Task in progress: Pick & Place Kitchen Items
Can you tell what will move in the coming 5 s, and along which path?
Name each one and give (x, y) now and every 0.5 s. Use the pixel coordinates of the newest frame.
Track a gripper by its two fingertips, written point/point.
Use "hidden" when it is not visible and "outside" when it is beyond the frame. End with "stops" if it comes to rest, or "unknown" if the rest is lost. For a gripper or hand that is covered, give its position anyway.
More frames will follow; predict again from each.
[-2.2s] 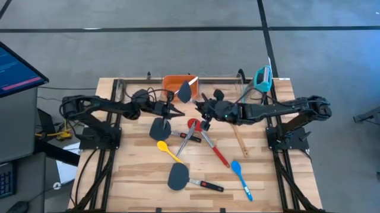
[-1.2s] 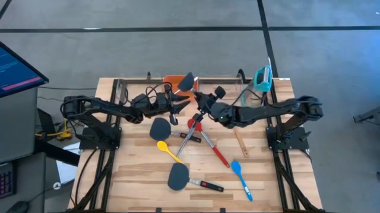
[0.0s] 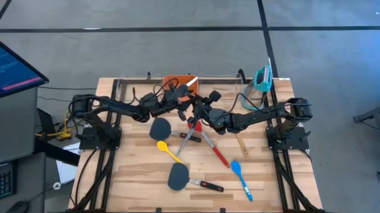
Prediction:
gray angular spatula: (189, 95) (189, 95) (189, 95) (187, 93) (181, 92) (161, 87) (148, 78) (146, 79) (143, 80) (142, 82) (144, 84)
robot's left gripper: (194, 91)/(196, 97) (194, 92)/(196, 96) (196, 95)/(196, 95) (195, 94)/(195, 94) (189, 89)/(189, 89) (166, 81)/(166, 81) (154, 76)/(154, 76) (150, 78)/(150, 78) (141, 86)/(141, 86) (141, 87)/(141, 87) (144, 93)/(144, 93)
robot's right gripper: (191, 97)/(194, 94) (191, 98)/(194, 95) (191, 98)/(194, 94) (194, 100)/(203, 91) (212, 95)/(216, 92) (218, 107)/(218, 107) (217, 110)/(217, 110) stops

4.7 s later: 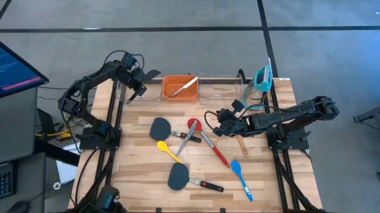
robot's left gripper: (142, 90)/(142, 90) (143, 91)/(143, 91) (140, 82)/(143, 85) (140, 73)/(143, 76) (152, 81)/(152, 82) (161, 106)/(161, 106) (165, 124)/(165, 124) (166, 128)/(166, 128) stops

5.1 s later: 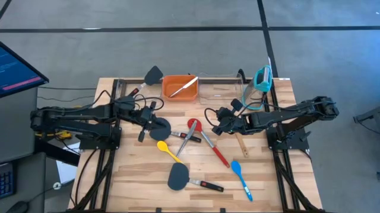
robot's right gripper: (216, 111)/(216, 111) (216, 110)/(216, 110) (206, 124)/(206, 124) (201, 136)/(201, 136) (206, 159)/(206, 159) (205, 183)/(205, 183) (205, 182)/(205, 182) (207, 186)/(208, 179) (210, 189)/(211, 181) stops

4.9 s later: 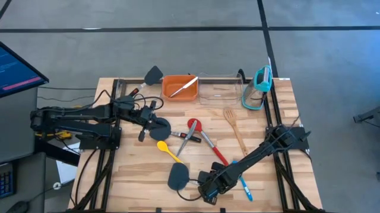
wide gray rounded spatula: (194, 180) (194, 179) (192, 179) (191, 177) (189, 173) (189, 148) (189, 129) (190, 126) (191, 123) (191, 120) (191, 119)
robot's left gripper: (167, 127)/(167, 127) (167, 127)/(167, 127) (167, 127)/(167, 127) (162, 124)/(162, 125) (154, 121)/(154, 122) (155, 113)/(155, 113) (156, 115)/(156, 115) (172, 126)/(172, 126) (170, 132)/(170, 132) (178, 127)/(178, 127) (181, 123)/(181, 123)
robot's right gripper: (208, 189)/(210, 181) (209, 187)/(210, 183) (209, 187)/(210, 183) (207, 184)/(208, 180) (205, 178)/(206, 174) (202, 154)/(204, 151) (197, 136)/(200, 133) (196, 129)/(200, 126) (197, 125)/(201, 123) (197, 125)/(201, 123) (197, 122)/(201, 120)

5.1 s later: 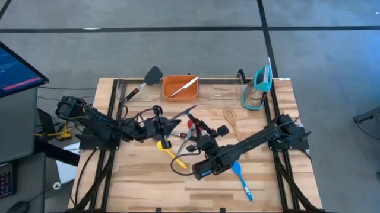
robot's left gripper: (181, 120)/(181, 121) (181, 120)/(181, 120) (181, 122)/(182, 124) (184, 116)/(185, 122) (195, 117)/(195, 124) (195, 115)/(195, 122) (196, 119)/(196, 124) (196, 118)/(197, 125) (197, 116)/(197, 123) (197, 119)/(197, 120) (197, 120)/(198, 120)

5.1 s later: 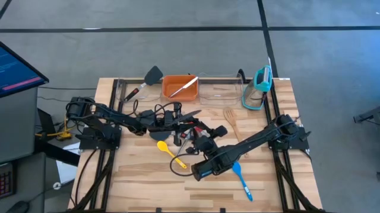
wide gray rounded spatula: (191, 121) (192, 118) (186, 114) (180, 129) (178, 134) (178, 134) (178, 134) (178, 133) (177, 130) (176, 124) (160, 96)
robot's left gripper: (198, 120)/(198, 121) (198, 117)/(198, 118) (188, 118)/(188, 119) (176, 136)/(176, 136) (175, 140)/(174, 141) (174, 140)/(174, 140) (174, 139)/(174, 139) (175, 137)/(175, 140) (179, 118)/(178, 123) (158, 108)/(157, 114) (149, 114)/(149, 115)
robot's right gripper: (194, 127)/(201, 122) (197, 138)/(206, 127) (210, 144)/(214, 139) (206, 137)/(208, 134) (194, 138)/(200, 127) (184, 138)/(189, 126) (182, 133)/(183, 130) (183, 130)/(183, 130) (183, 129)/(183, 129) (182, 122)/(182, 122) (171, 93)/(171, 93)

